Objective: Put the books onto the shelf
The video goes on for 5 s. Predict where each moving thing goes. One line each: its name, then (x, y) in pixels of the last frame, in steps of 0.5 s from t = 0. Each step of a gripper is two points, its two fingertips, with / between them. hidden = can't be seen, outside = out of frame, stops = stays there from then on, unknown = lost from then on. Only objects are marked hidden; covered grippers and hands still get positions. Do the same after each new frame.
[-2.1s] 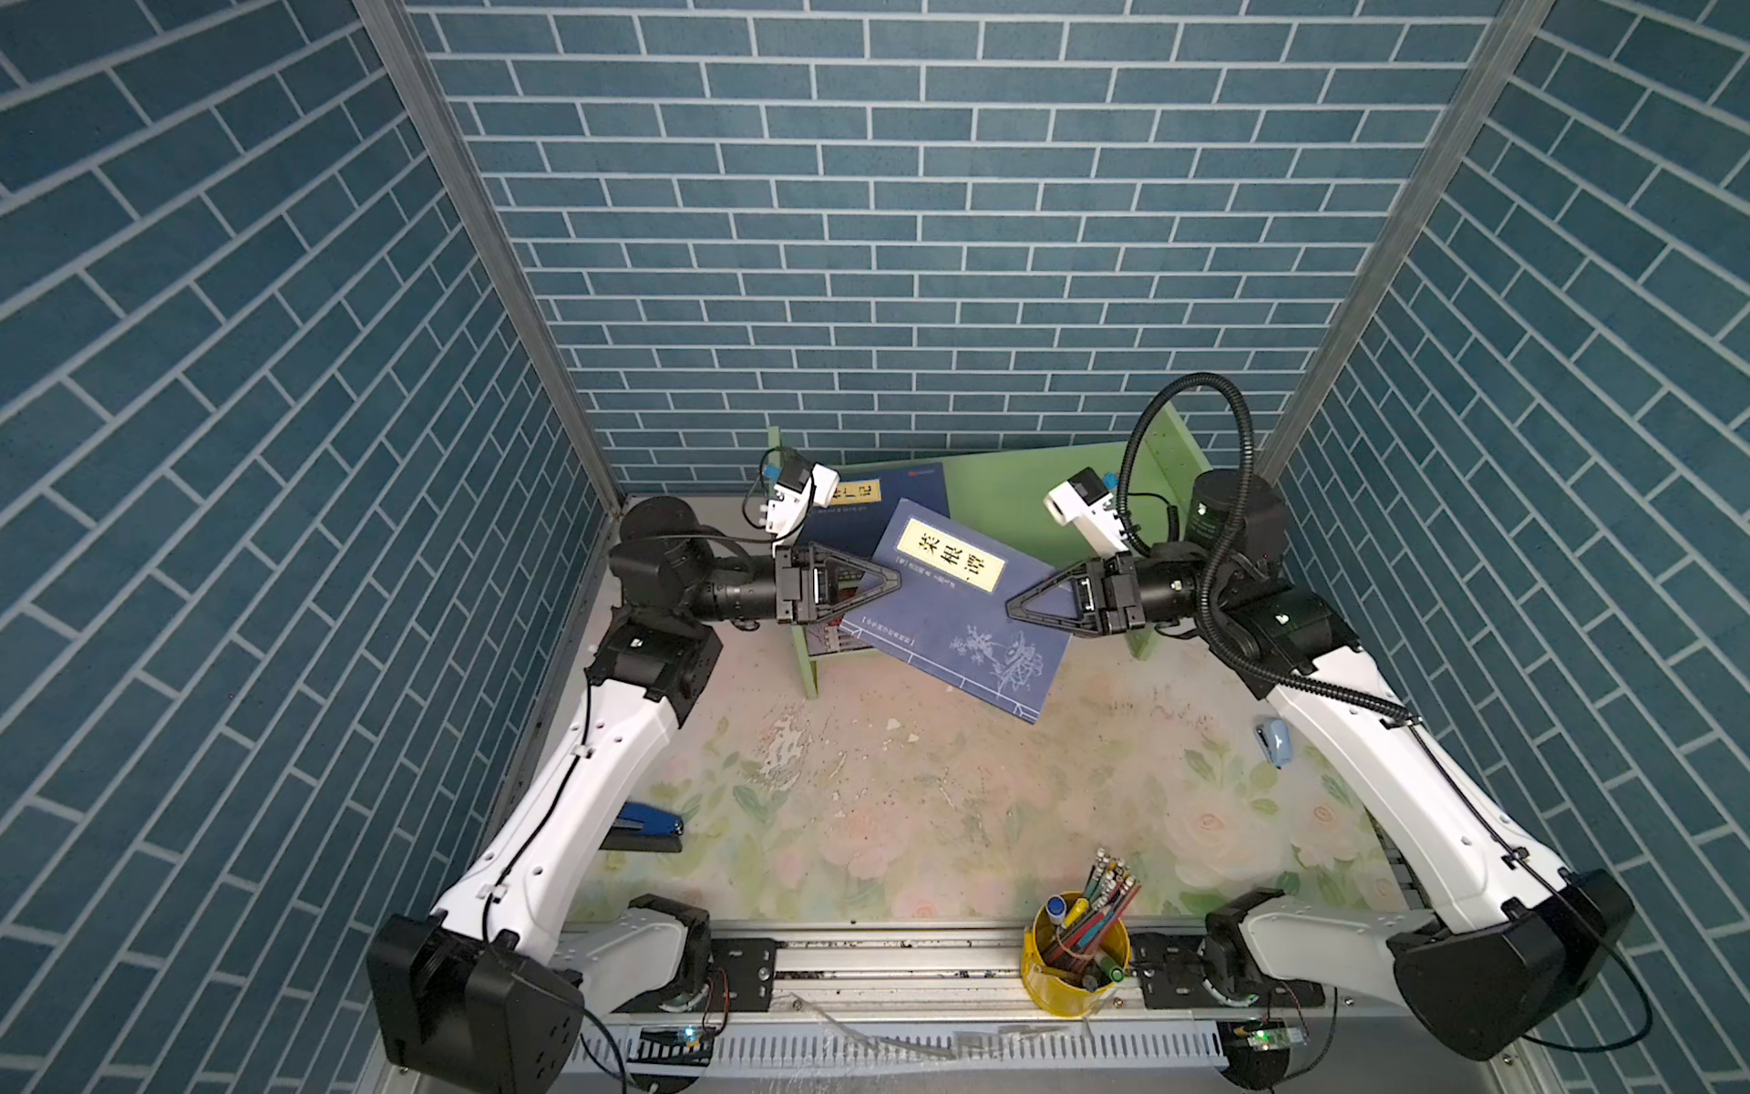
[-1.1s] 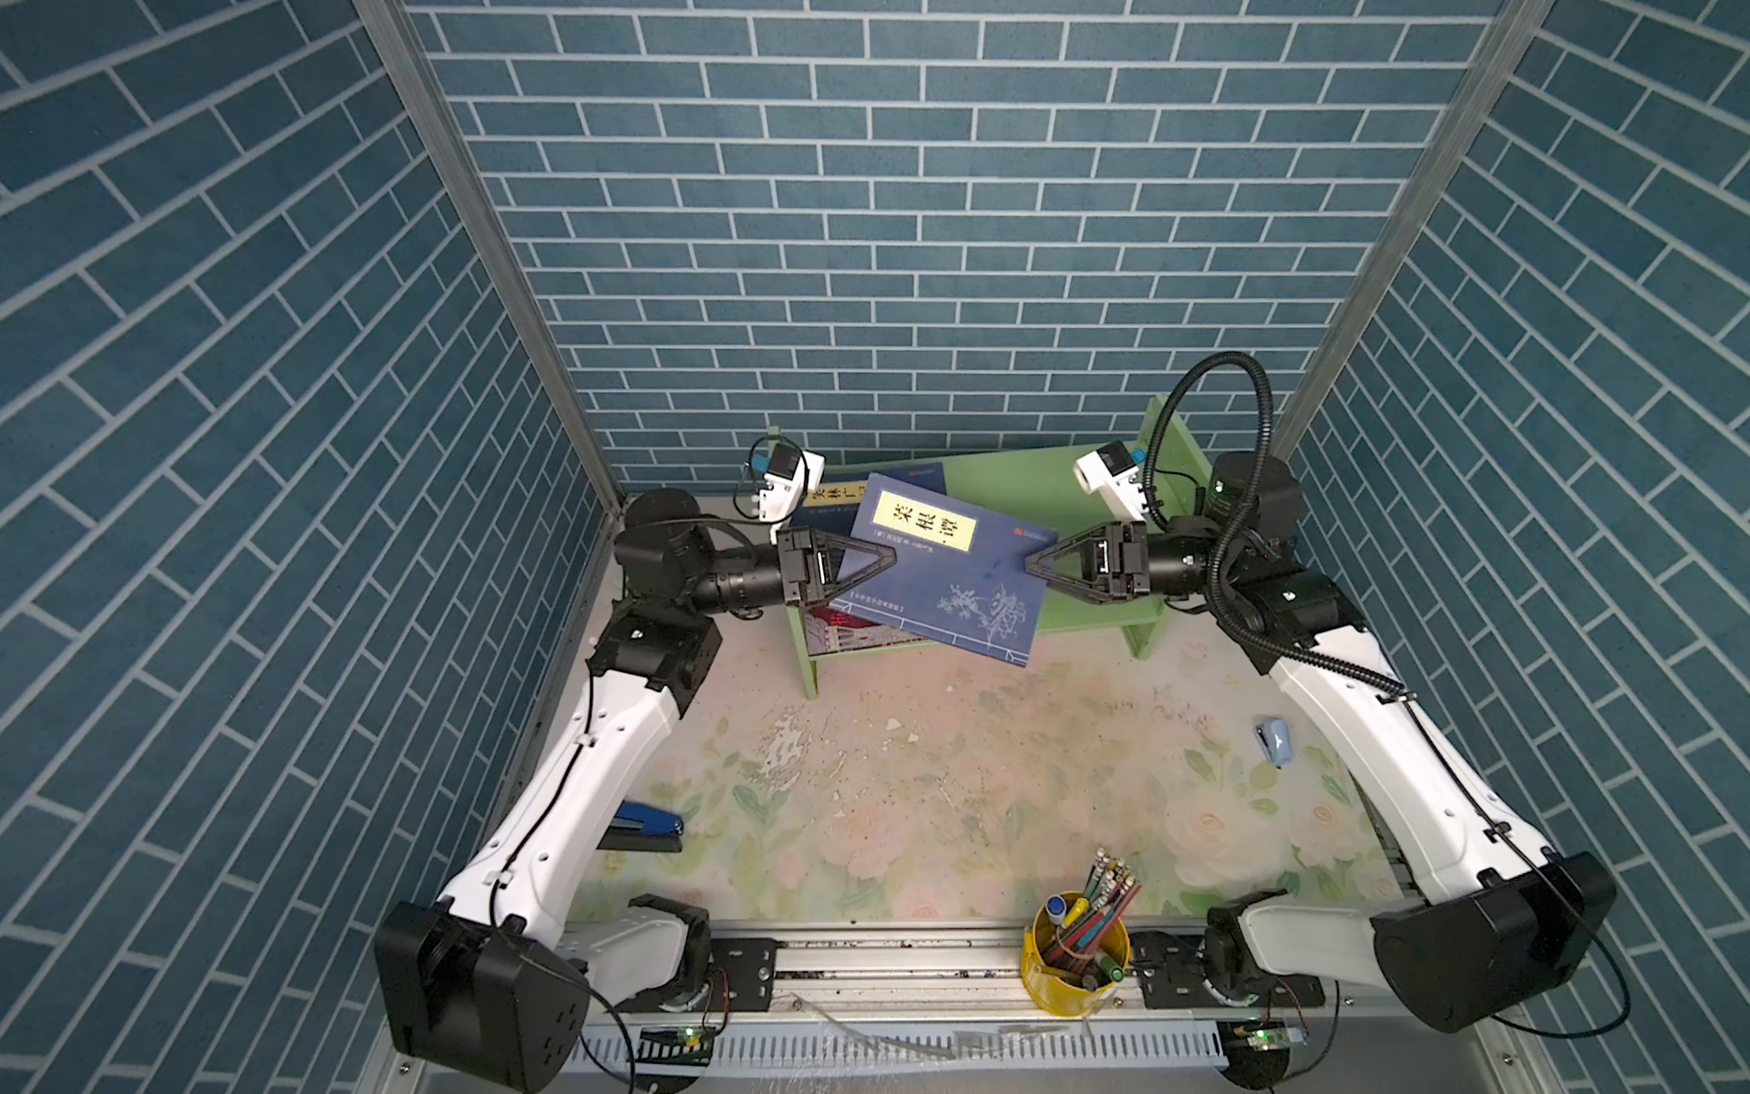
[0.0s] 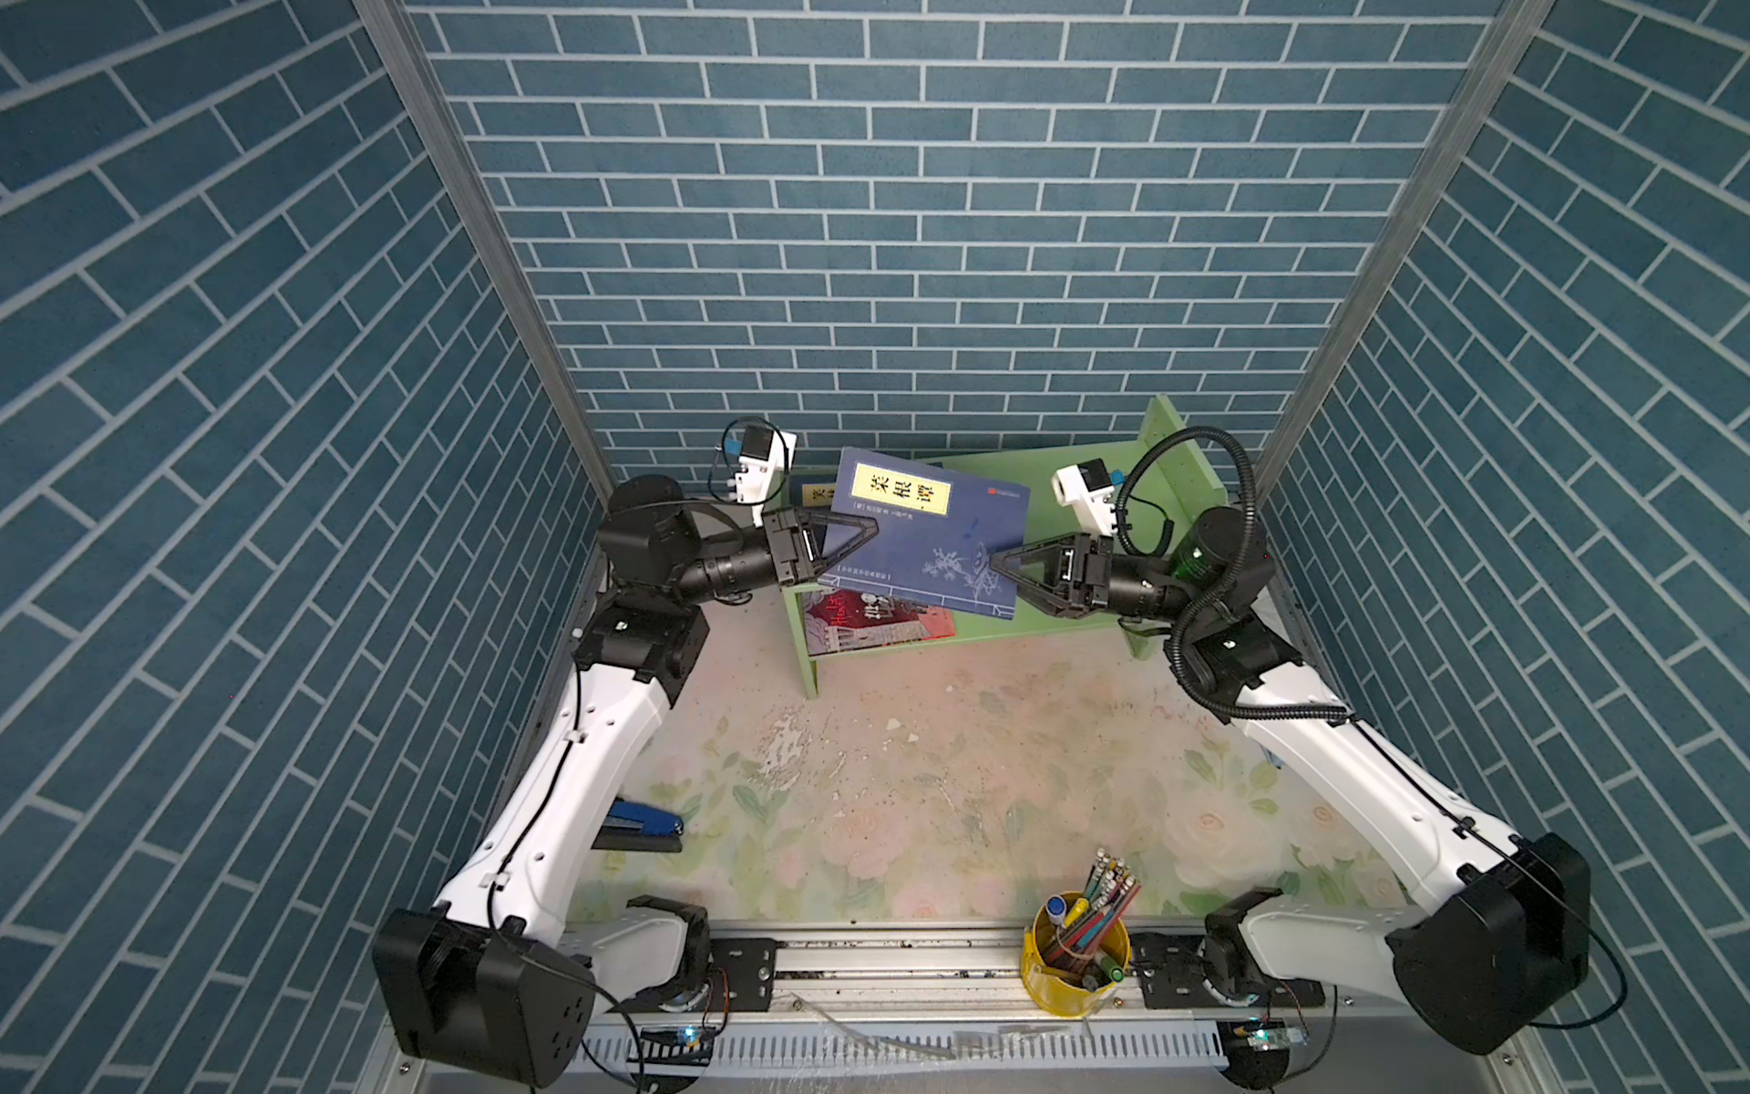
blue book with yellow label: (927, 533) (913, 514) (908, 512) (911, 505) (927, 495) (902, 506) stops
robot's left gripper: (872, 525)/(873, 524) (860, 511)/(861, 510) (854, 517)/(856, 514) (791, 502)/(821, 493) (774, 488)/(809, 486) stops
robot's right gripper: (991, 560)/(985, 569) (975, 569)/(972, 575) (965, 569)/(965, 570) (987, 535)/(987, 537) (981, 529)/(981, 532) (951, 534)/(952, 537) (943, 528)/(944, 531) (944, 532)/(945, 535) (947, 537)/(951, 545) (956, 540)/(966, 552) (963, 530)/(976, 541)

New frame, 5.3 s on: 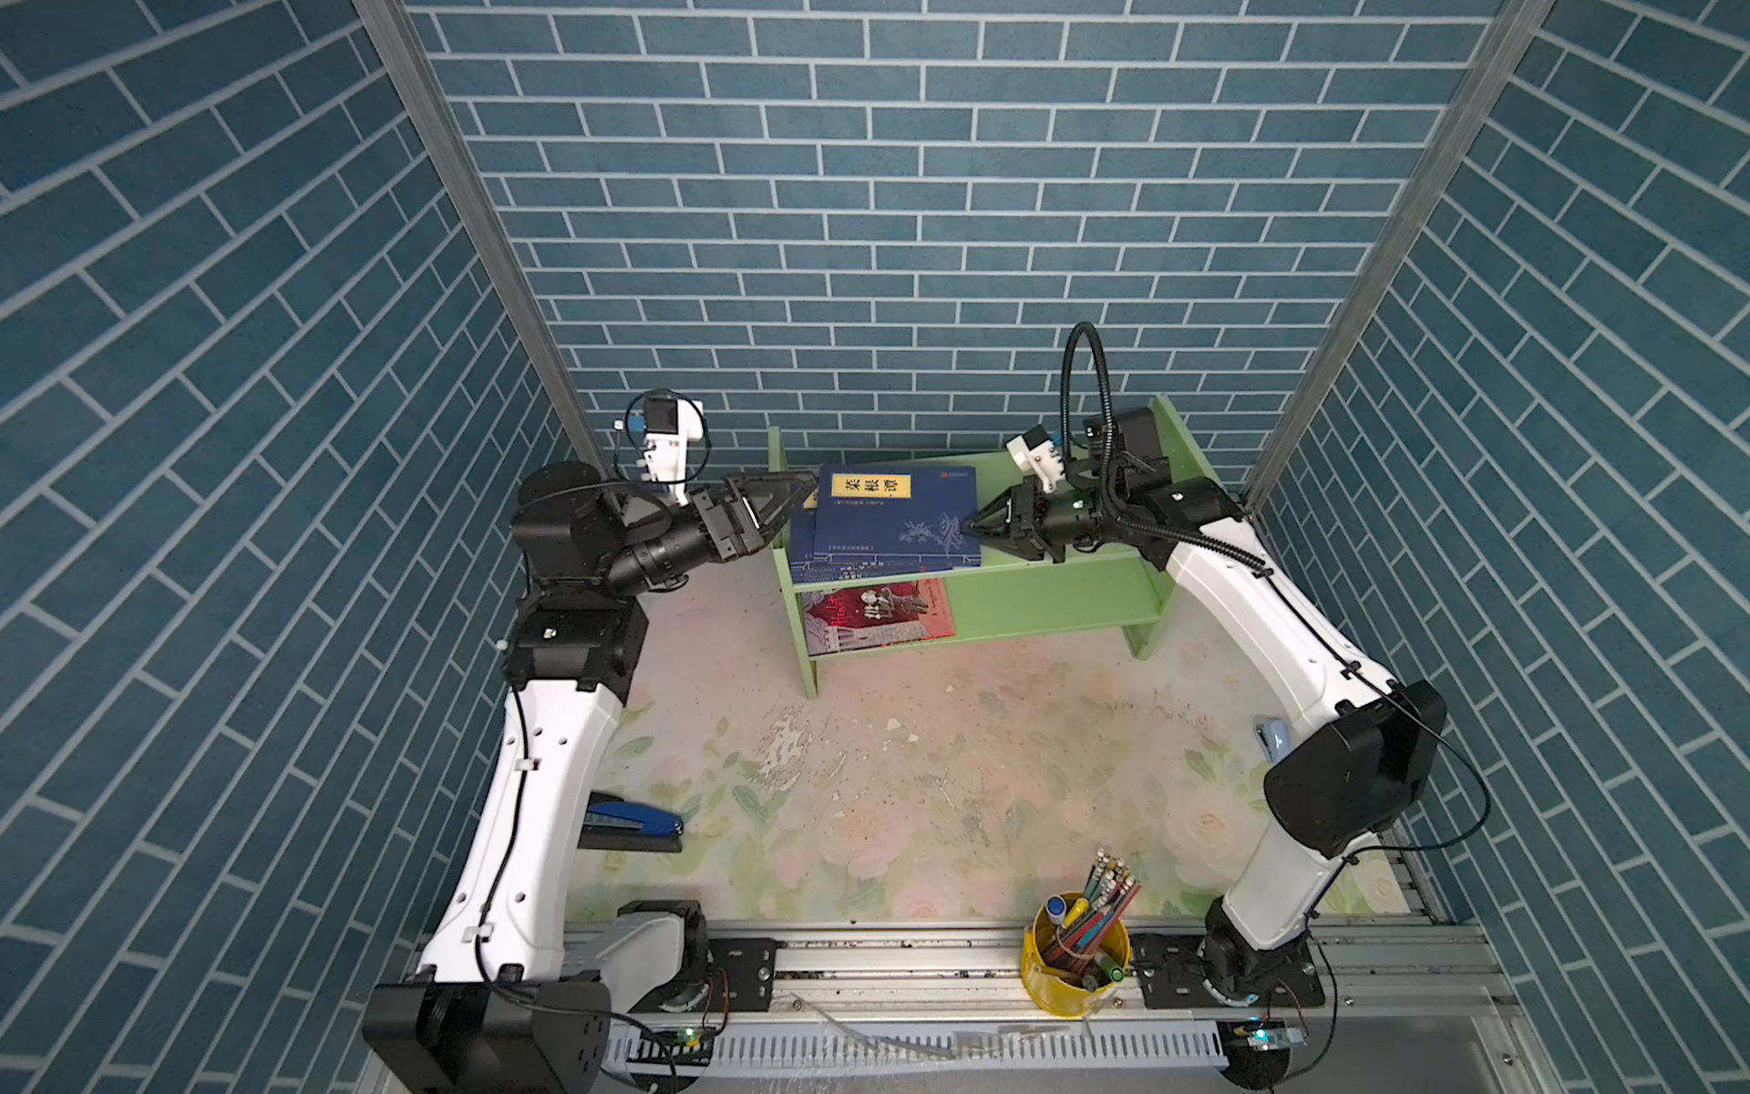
robot's left gripper: (784, 487)/(811, 478) (784, 487)/(811, 479) (784, 487)/(811, 479) (785, 490)/(812, 481) (785, 493)/(812, 485) (785, 494)/(812, 485) (784, 494)/(812, 486) (784, 494)/(812, 486) (771, 499)/(815, 510) (737, 564)/(797, 599) (735, 572)/(793, 606)
robot's right gripper: (962, 528)/(970, 534) (961, 521)/(964, 523) (956, 522)/(959, 524) (952, 521)/(955, 522) (948, 522)/(951, 523) (941, 520)/(944, 522) (938, 520)/(942, 522) (934, 521)/(945, 526) (941, 515)/(958, 522) (970, 500)/(977, 502) (969, 574)/(970, 574)

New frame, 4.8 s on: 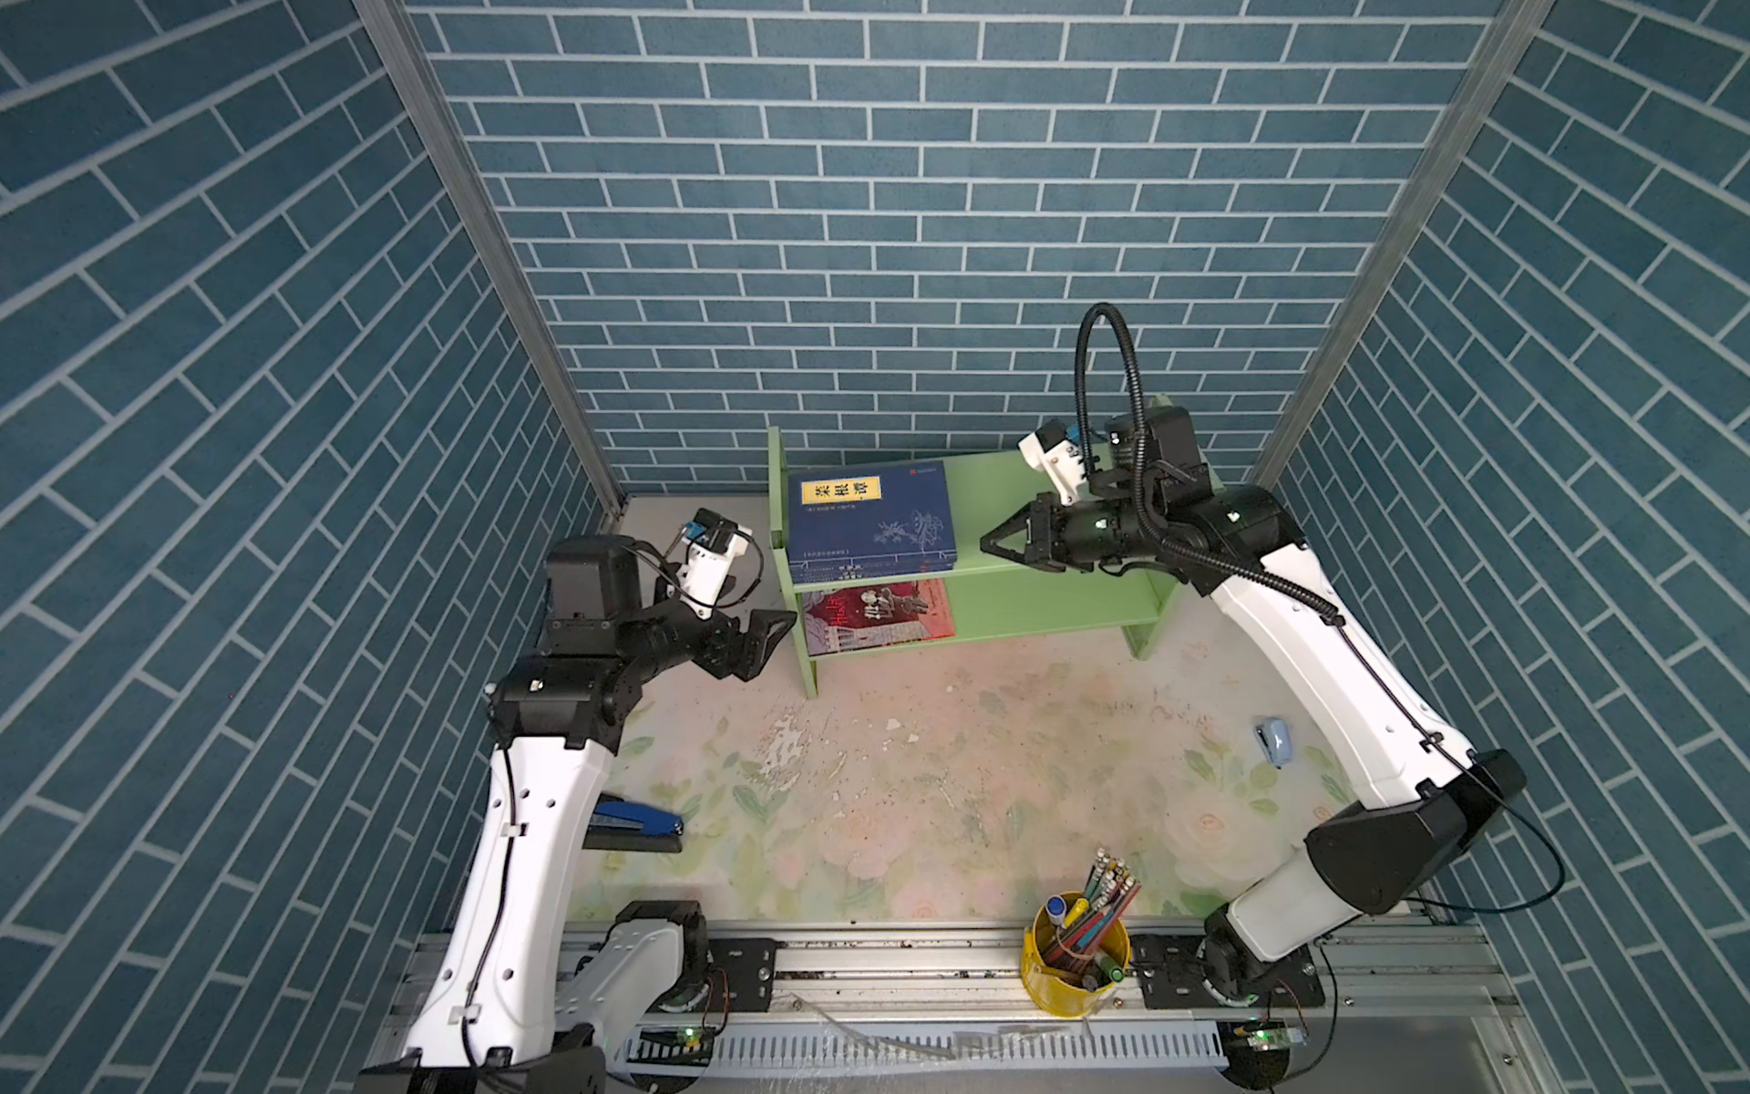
robot's left gripper: (736, 582)/(794, 616) (734, 556)/(792, 588) (734, 550)/(792, 580) (732, 548)/(791, 577) (731, 548)/(791, 577) (730, 547)/(790, 575) (729, 546)/(789, 574) (727, 547)/(790, 575) (724, 562)/(790, 595) (709, 598)/(781, 629) (671, 641)/(749, 642)
robot's right gripper: (980, 545)/(982, 545) (957, 572)/(957, 572) (946, 574)/(947, 574) (943, 569)/(944, 570) (941, 566)/(942, 566) (941, 567)/(942, 567) (940, 566)/(942, 567) (940, 566)/(944, 567) (948, 569)/(955, 570) (1022, 560)/(1040, 558) (1105, 577)/(1176, 579)

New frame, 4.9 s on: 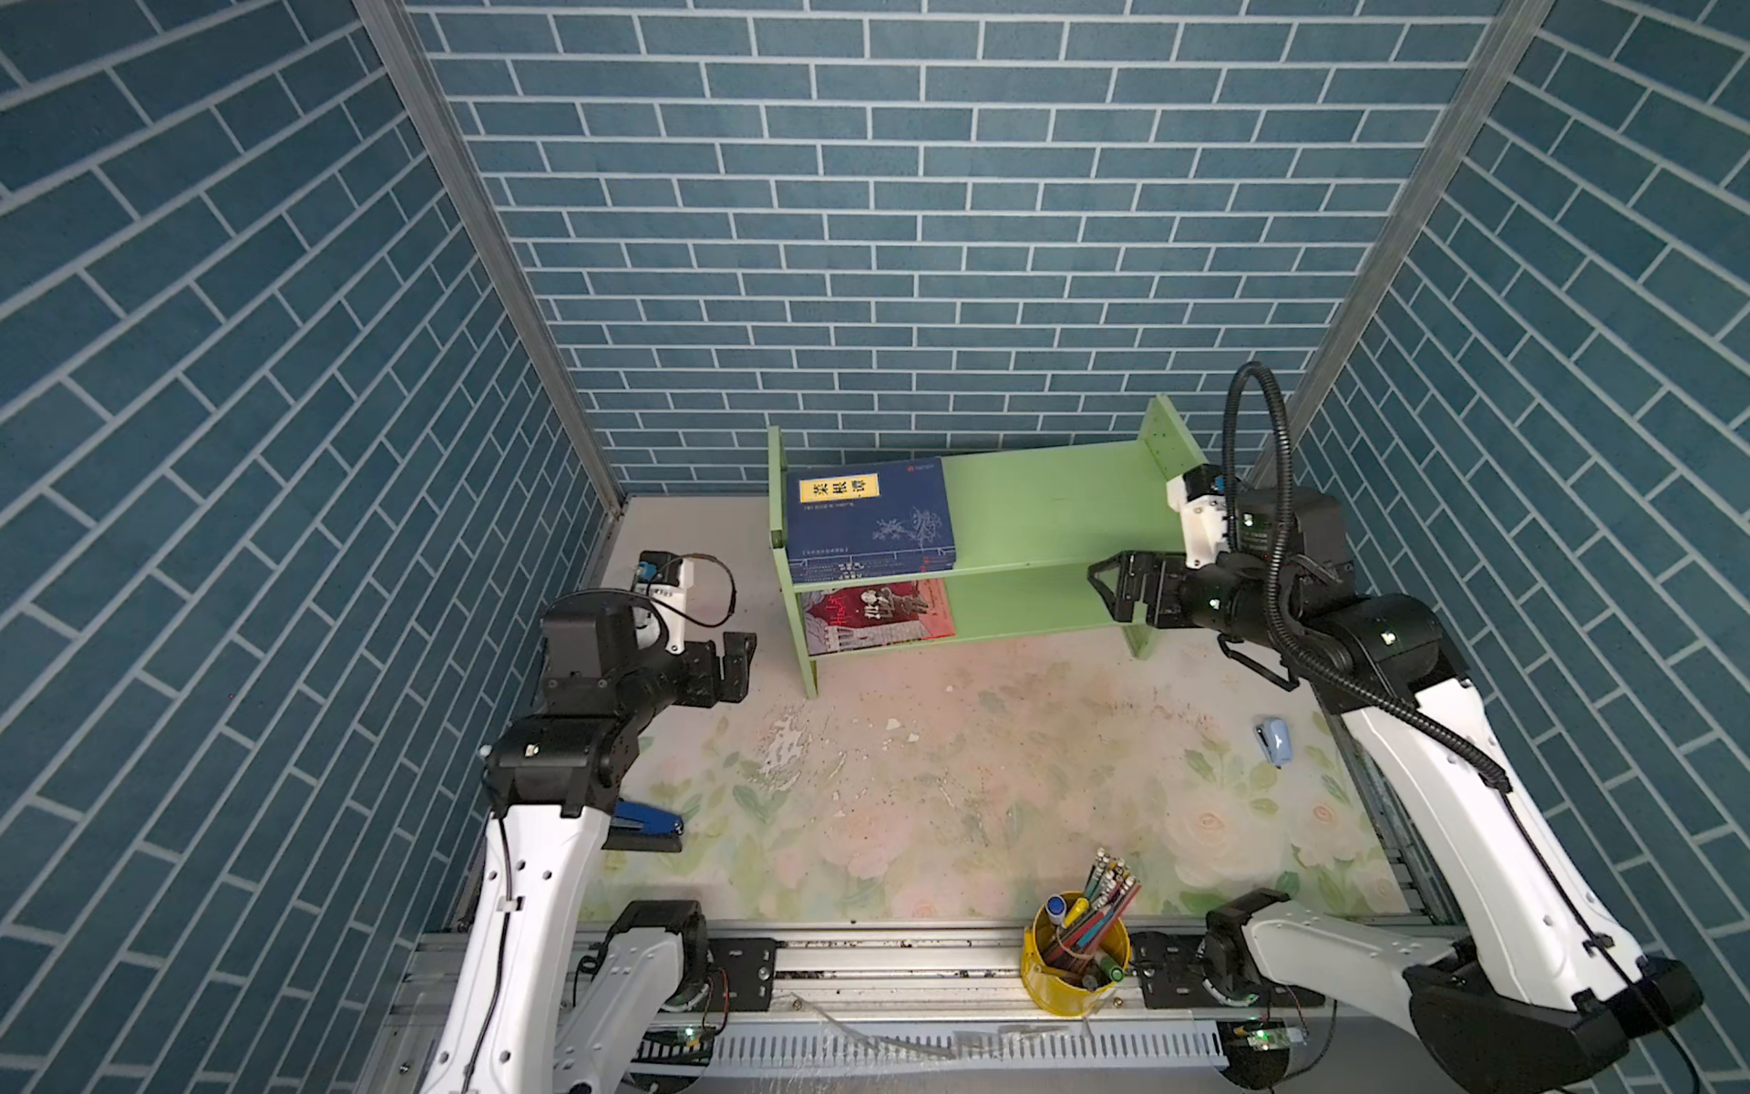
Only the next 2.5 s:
robot's left gripper: (675, 634)/(753, 640) (661, 680)/(733, 669) (690, 666)/(754, 666) (685, 642)/(750, 646) (684, 643)/(747, 646) (695, 632)/(758, 639)
robot's right gripper: (1091, 573)/(1160, 574) (1143, 621)/(1220, 626) (1184, 633)/(1257, 650) (1184, 653)/(1256, 671) (1187, 656)/(1255, 674) (1183, 638)/(1249, 653)

